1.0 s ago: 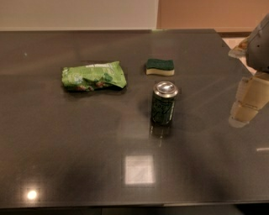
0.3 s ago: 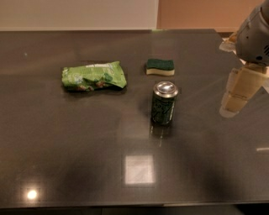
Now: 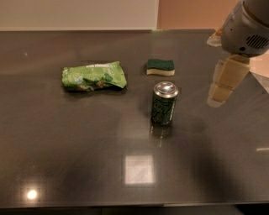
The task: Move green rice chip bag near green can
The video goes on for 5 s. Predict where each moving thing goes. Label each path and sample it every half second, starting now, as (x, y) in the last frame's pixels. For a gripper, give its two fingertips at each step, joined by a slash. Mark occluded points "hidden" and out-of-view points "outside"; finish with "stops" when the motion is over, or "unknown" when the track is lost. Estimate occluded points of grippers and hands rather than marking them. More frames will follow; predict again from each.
robot gripper: (214, 104)/(209, 42) (192, 90)/(188, 35) (172, 84)/(169, 33) (152, 82)/(151, 34) (136, 81)/(136, 37) (119, 83)/(121, 43) (107, 87)/(110, 49) (101, 91)/(104, 54) (98, 94)/(101, 59) (98, 92)/(100, 64) (99, 88)/(101, 73)

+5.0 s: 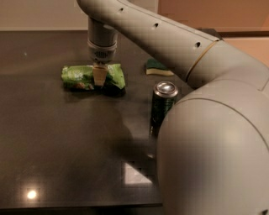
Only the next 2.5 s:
green rice chip bag: (94, 78) (98, 82) (108, 83) (113, 89) (119, 94) (122, 98)
green soda can: (164, 103) (164, 103) (164, 103) (167, 105) (170, 107) (172, 108)
robot gripper: (99, 88)/(101, 73) (106, 85)/(107, 76) (116, 84)/(117, 76) (122, 90)/(123, 82) (128, 96)/(129, 87) (132, 100)/(132, 91)

